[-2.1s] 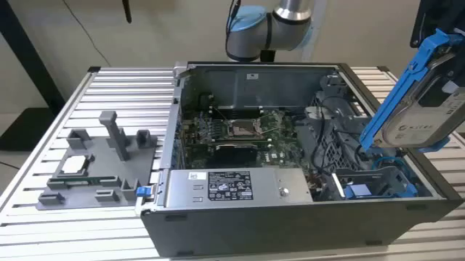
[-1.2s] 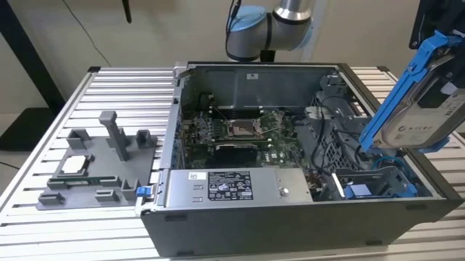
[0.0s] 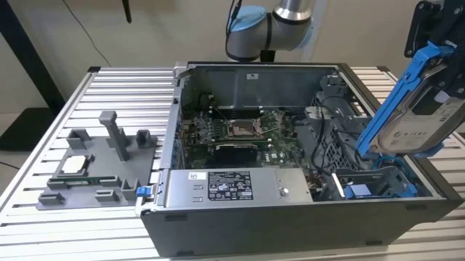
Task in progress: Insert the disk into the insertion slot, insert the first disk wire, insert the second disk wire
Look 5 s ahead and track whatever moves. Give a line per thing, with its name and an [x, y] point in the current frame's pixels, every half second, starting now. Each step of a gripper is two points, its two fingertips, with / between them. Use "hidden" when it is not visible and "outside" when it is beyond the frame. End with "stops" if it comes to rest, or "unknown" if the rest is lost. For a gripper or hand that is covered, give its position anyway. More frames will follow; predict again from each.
hard disk in blue caddy: [423, 109] [421, 112] [419, 114] [417, 116] [415, 118] [414, 120] [413, 122] [412, 123] [411, 124] [408, 127] [406, 130]
gripper: [413, 106]/[413, 106] [411, 109]/[411, 109] [410, 111]/[410, 111] [408, 113]/[408, 113] [406, 116]/[406, 116] [405, 118]/[405, 118] [403, 119]/[403, 119] [403, 120]/[403, 120] [402, 121]/[402, 121] [401, 123]/[401, 123] [399, 125]/[399, 125]

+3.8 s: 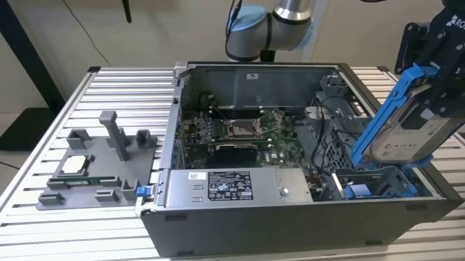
hard disk in blue caddy: [412, 123] [409, 126] [407, 129] [405, 131] [402, 134] [399, 137] [396, 140] [393, 143] [390, 146] [389, 148] [388, 149]
gripper: [403, 120]/[403, 120] [402, 122]/[402, 122] [400, 124]/[400, 124] [398, 127]/[398, 127] [395, 130]/[395, 130] [391, 134]/[391, 134] [388, 138]/[388, 138] [385, 140]/[385, 140] [383, 142]/[383, 142] stops

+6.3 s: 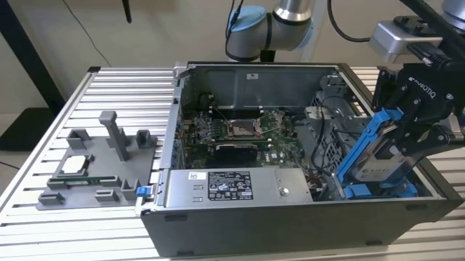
hard disk in blue caddy: [384, 155] [381, 158] [379, 161] [379, 161] [370, 177] [361, 193] stops
gripper: [378, 149]/[378, 149] [375, 153]/[375, 153] [373, 155]/[373, 155] [373, 156]/[373, 156] [373, 156]/[373, 156] [365, 130]/[392, 175] [365, 129]/[393, 174] [367, 125]/[395, 171] [367, 120]/[394, 166] [367, 114]/[392, 159] [364, 113]/[388, 157]

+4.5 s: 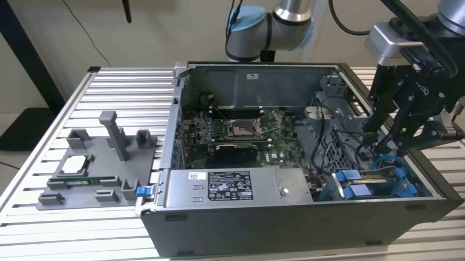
gripper: [367, 114]/[392, 159] [364, 113]/[388, 157] [361, 112]/[384, 155] [368, 137]/[368, 137] [368, 137]/[368, 137] [368, 138]/[368, 138] [368, 138]/[368, 138] [367, 138]/[367, 138] [367, 139]/[367, 139] stops

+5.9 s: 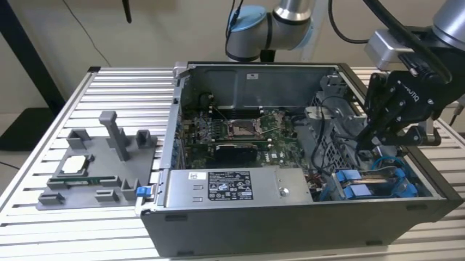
black disk wire: [347, 138] [345, 139] [344, 141] [343, 142] [342, 143] [341, 144] [341, 146] [341, 147] [341, 147] [344, 146] [347, 145]
gripper: [363, 144]/[363, 144] [362, 145]/[362, 145] [362, 146]/[362, 146] [361, 148]/[361, 148] [360, 149]/[360, 149] [360, 150]/[360, 150] [359, 151]/[359, 151] [359, 153]/[359, 153] [359, 154]/[359, 154] [363, 157]/[363, 157] [368, 159]/[368, 159]

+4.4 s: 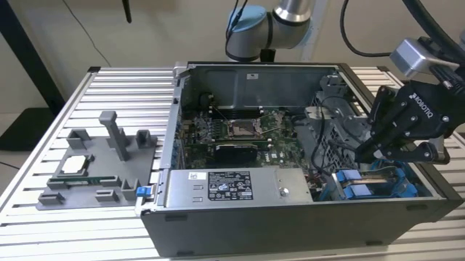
black disk wire: [344, 146] [347, 145] [350, 145] [355, 144] [356, 145] [358, 145] [360, 145] stops
gripper: [362, 156]/[362, 156] [367, 159]/[367, 159] [371, 161]/[371, 161] [375, 165]/[375, 165] [380, 166]/[380, 166] [381, 167]/[381, 167] stops

